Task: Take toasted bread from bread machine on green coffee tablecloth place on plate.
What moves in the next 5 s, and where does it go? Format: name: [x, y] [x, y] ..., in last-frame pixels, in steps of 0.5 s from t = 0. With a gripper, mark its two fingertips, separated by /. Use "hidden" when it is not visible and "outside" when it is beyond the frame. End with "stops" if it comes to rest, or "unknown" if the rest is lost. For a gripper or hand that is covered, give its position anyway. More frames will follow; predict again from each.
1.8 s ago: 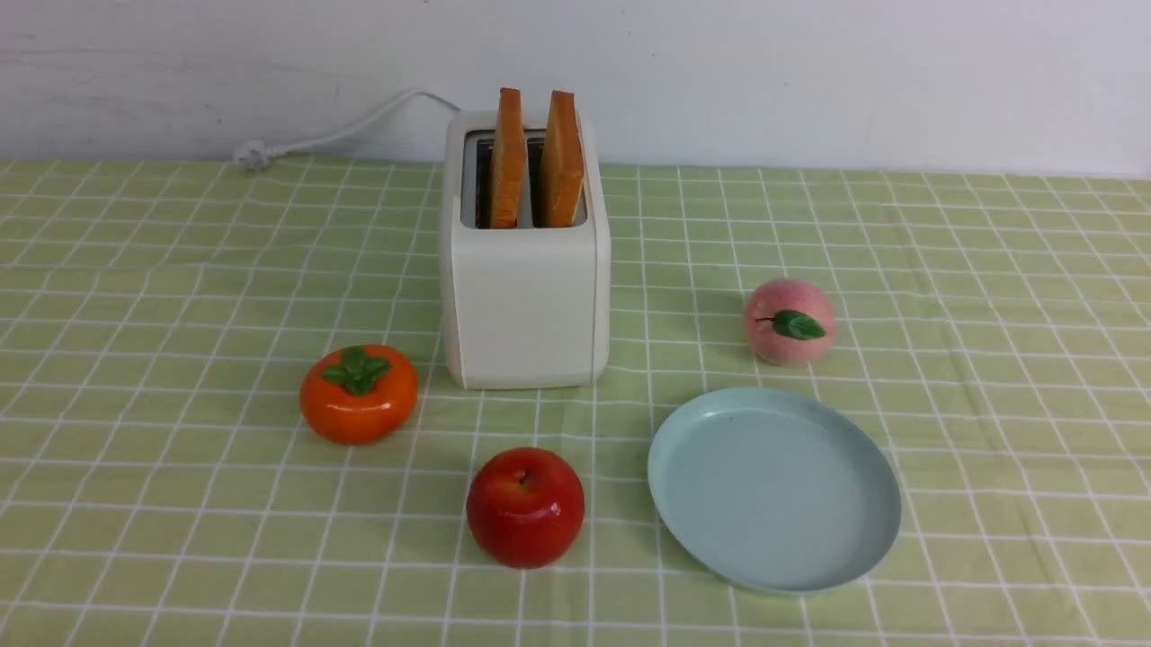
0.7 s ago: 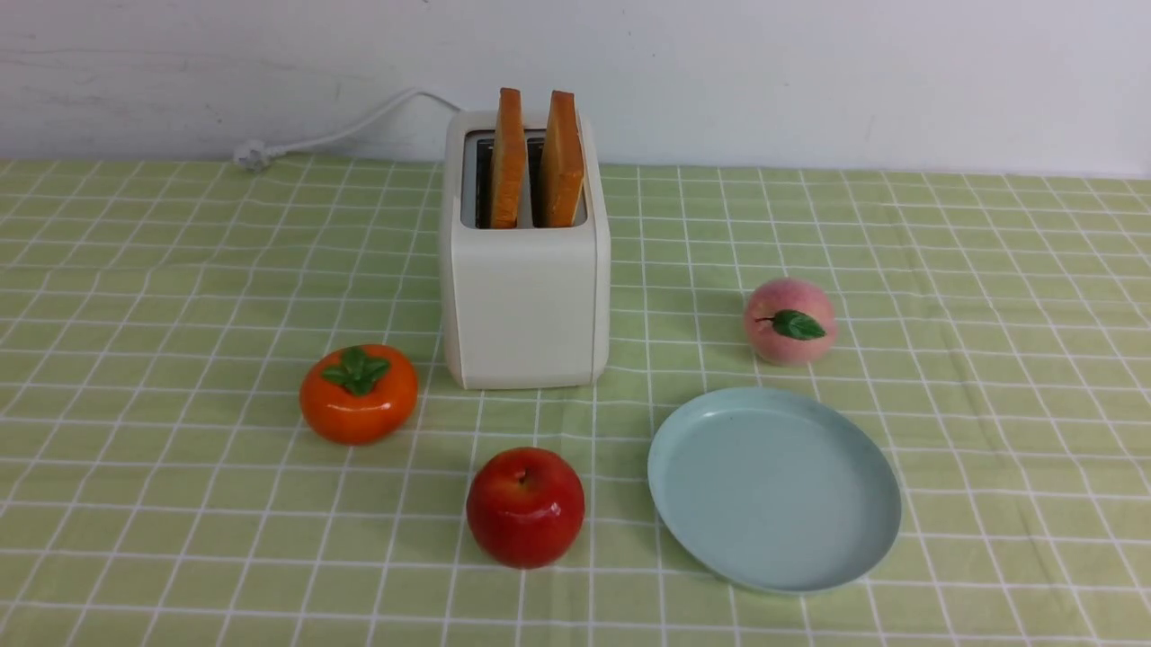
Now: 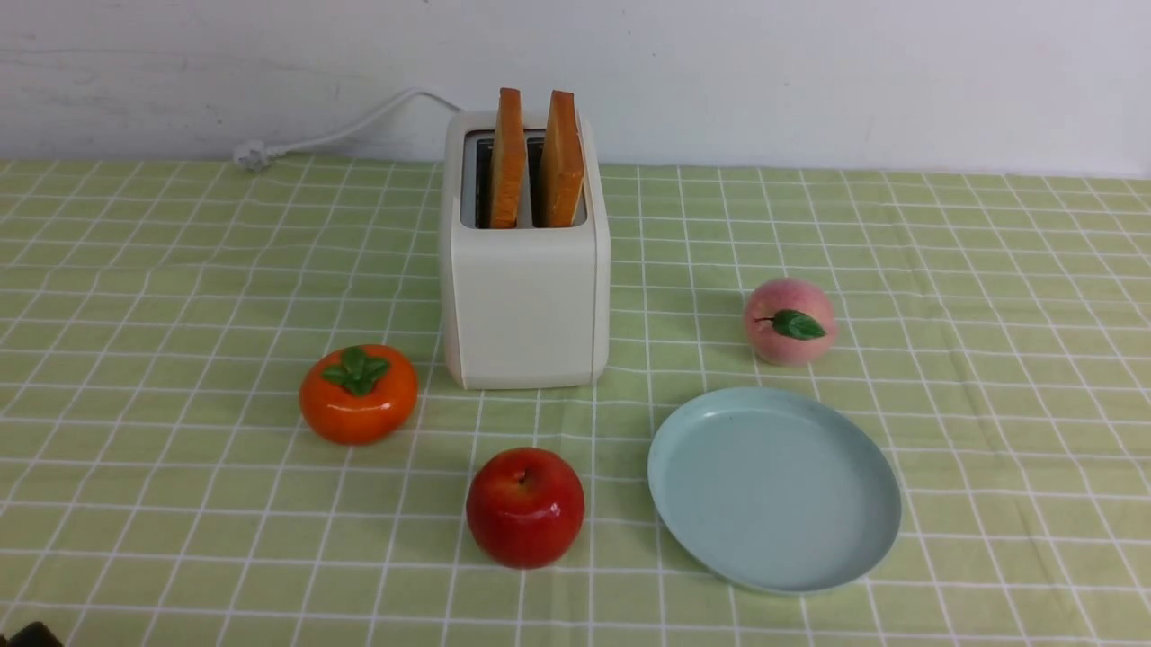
toasted bread slice: [507, 169] [507, 169] [507, 169] [507, 169] [507, 169] [499, 168] [491, 167] [482, 146] [587, 192] [790, 402] [830, 460]
robot's left gripper: outside outside outside [149, 294]/[149, 294] [491, 208]/[507, 211] [482, 157]/[546, 167] [475, 151]/[526, 156] [481, 135]/[494, 136] [514, 14]/[528, 12] [806, 373]/[821, 376] [827, 404]/[841, 407]
robot's right gripper: outside outside outside outside outside outside outside outside outside [1129, 537]/[1135, 531] outside

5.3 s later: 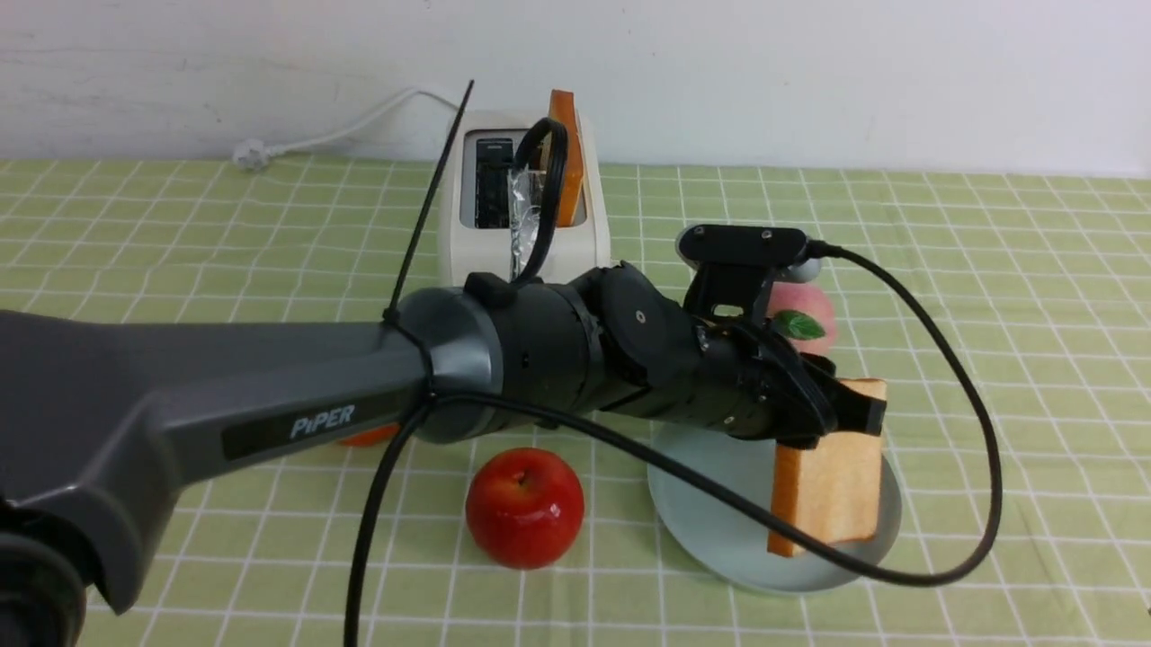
toasted bread slice: [827, 467] [757, 482] stops
toasted bread slice: [561, 169] [561, 169] [561, 169] [561, 169] [561, 169] [561, 169] [561, 164] [559, 156] [655, 262] [774, 397] [762, 433]
robot's left gripper: [808, 400]/[846, 408] [787, 239]/[878, 263] [703, 230]/[703, 230] [227, 462]/[227, 462] [204, 567]/[204, 567] stops
robot's right gripper: outside outside [1134, 595]/[1138, 592] [1036, 458]/[1040, 456] [718, 278]/[723, 276] [571, 171]/[628, 161] [552, 173]/[595, 165] [565, 164]/[580, 163] outside [876, 316]/[891, 315] [792, 386]/[804, 390]

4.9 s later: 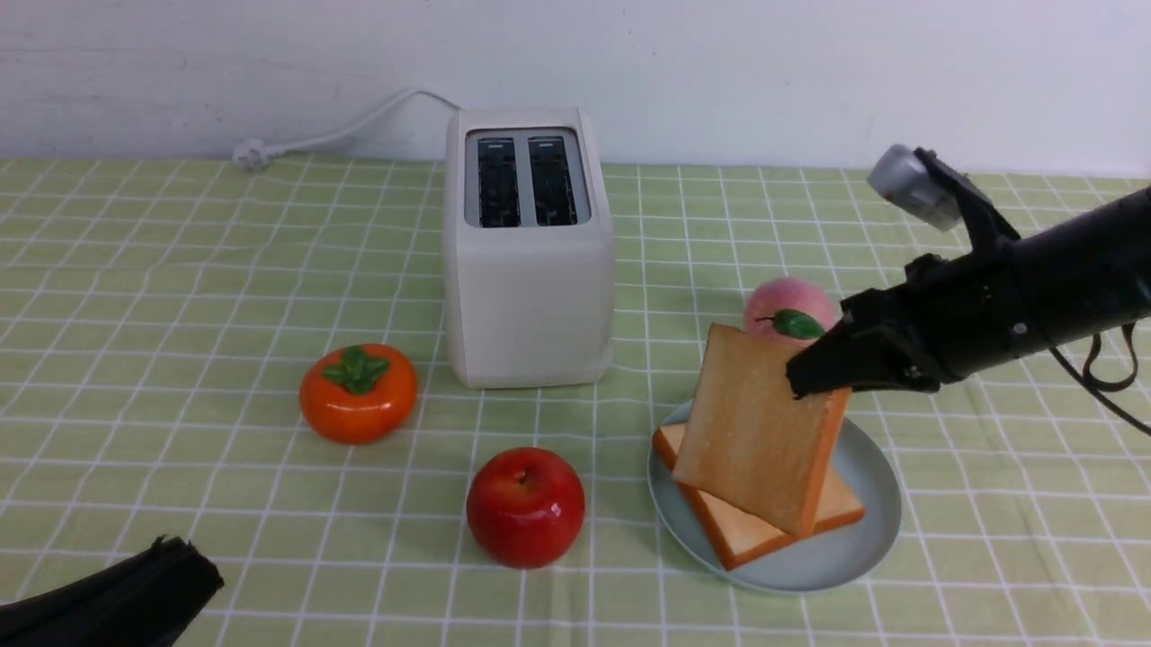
toasted bread slice: [759, 430] [773, 449] [778, 460] [782, 471] [786, 480] stops
robot's left gripper: [198, 561]/[199, 562] [199, 562]/[199, 562] [194, 557]/[195, 558] [191, 553]/[193, 555] [191, 553]/[194, 556] [191, 554]/[196, 558] [192, 559]/[198, 565] [191, 559]/[199, 566] [191, 558]/[200, 567] [190, 558]/[201, 567] [205, 576]/[213, 584]
robot's right gripper: [792, 377]/[804, 380] [822, 392]/[860, 397] [1045, 282]/[1067, 282] outside outside outside outside stops

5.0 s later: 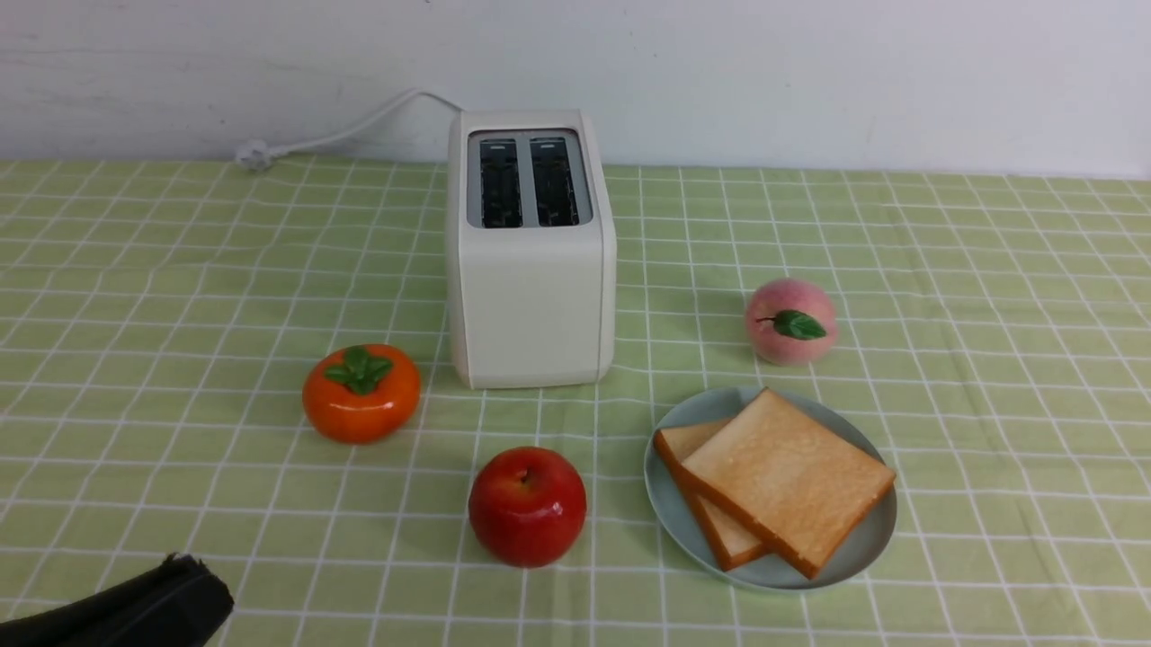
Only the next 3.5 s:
robot's left gripper: [205, 576]/[213, 584] [67, 604]/[67, 604] outside stops

